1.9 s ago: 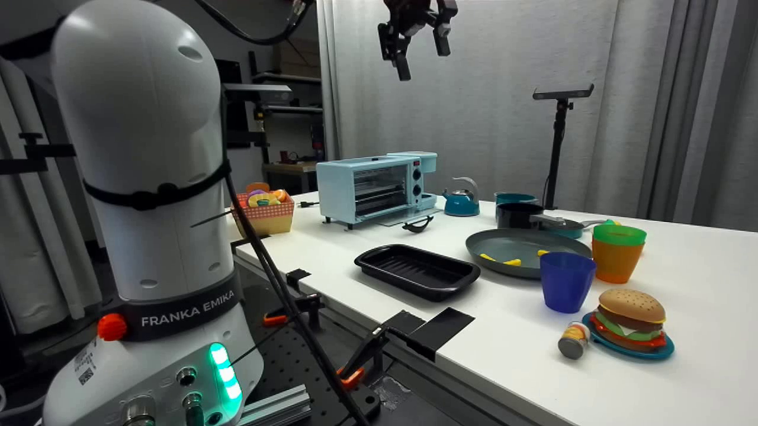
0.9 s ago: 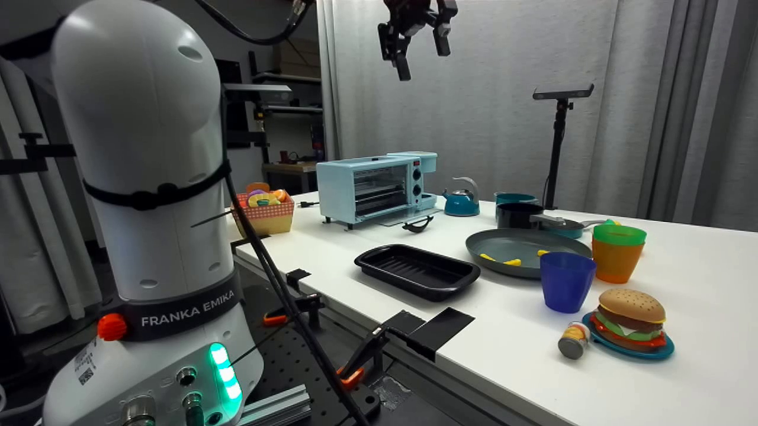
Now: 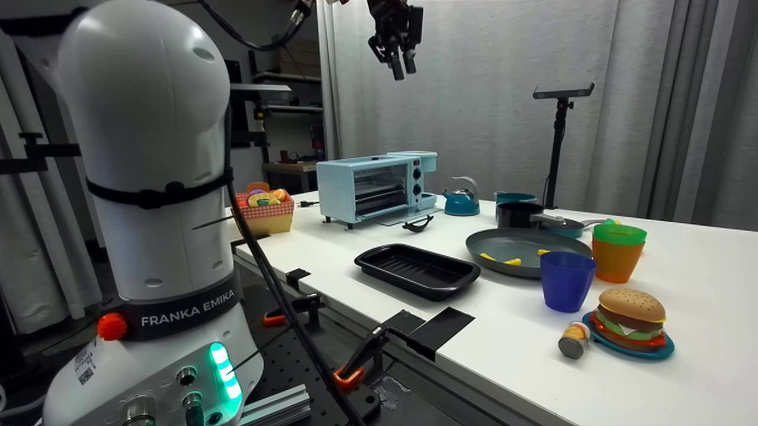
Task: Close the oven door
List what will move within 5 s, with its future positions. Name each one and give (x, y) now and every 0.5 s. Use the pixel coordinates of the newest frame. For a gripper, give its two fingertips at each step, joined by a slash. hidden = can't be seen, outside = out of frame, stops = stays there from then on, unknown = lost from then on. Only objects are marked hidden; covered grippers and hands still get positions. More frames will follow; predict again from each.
gripper: (414, 72)/(402, 80) (408, 96)/(408, 96) (419, 115)/(418, 115) (415, 129)/(415, 129) (416, 140)/(415, 140) (417, 140)/(417, 140) (407, 119)/(407, 119) (414, 125)/(414, 125) (434, 149)/(433, 149) (436, 184)/(435, 184) (430, 208)/(430, 208)

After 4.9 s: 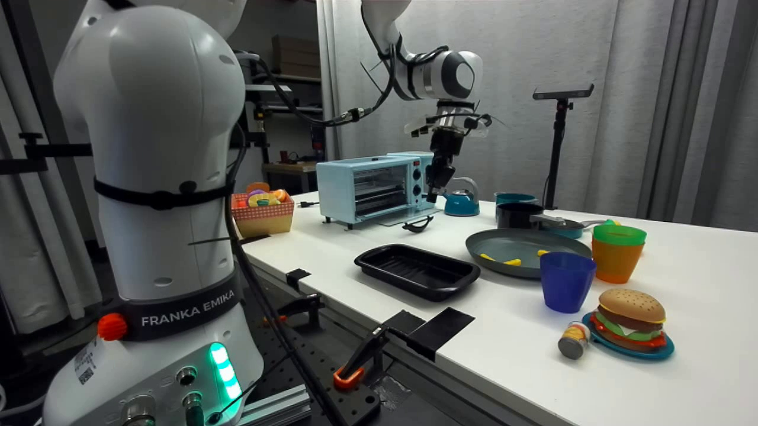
glass oven door with black handle: (400, 219) (400, 219) (400, 219) (400, 219) (400, 219) (400, 219) (395, 211) (389, 201) (382, 191) stops
gripper: (432, 203)/(432, 203) (426, 218)/(425, 217) (415, 222)/(415, 222) (407, 226)/(407, 226) (407, 228)/(407, 228) (406, 229)/(406, 228) (406, 217)/(406, 217) (397, 182)/(397, 182) (387, 170)/(387, 170) (389, 165)/(389, 165) (410, 156)/(410, 156)

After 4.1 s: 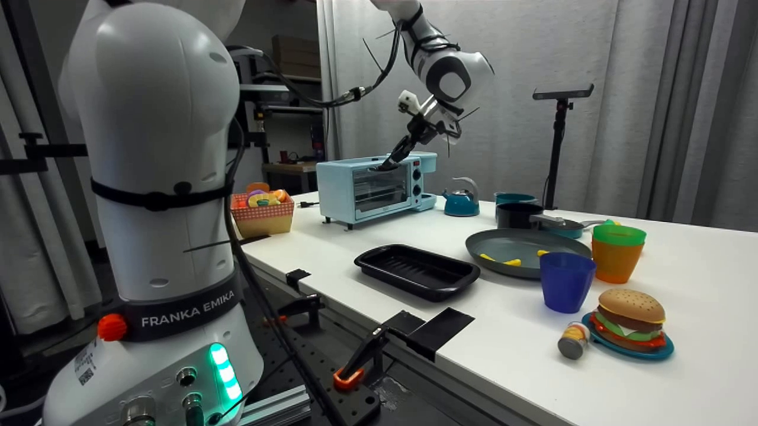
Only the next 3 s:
gripper: (385, 169)/(385, 169) (392, 165)/(392, 165) (412, 154)/(412, 154) (421, 140)/(421, 140) (421, 128)/(421, 128) (414, 112)/(414, 112) (410, 100)/(405, 105)

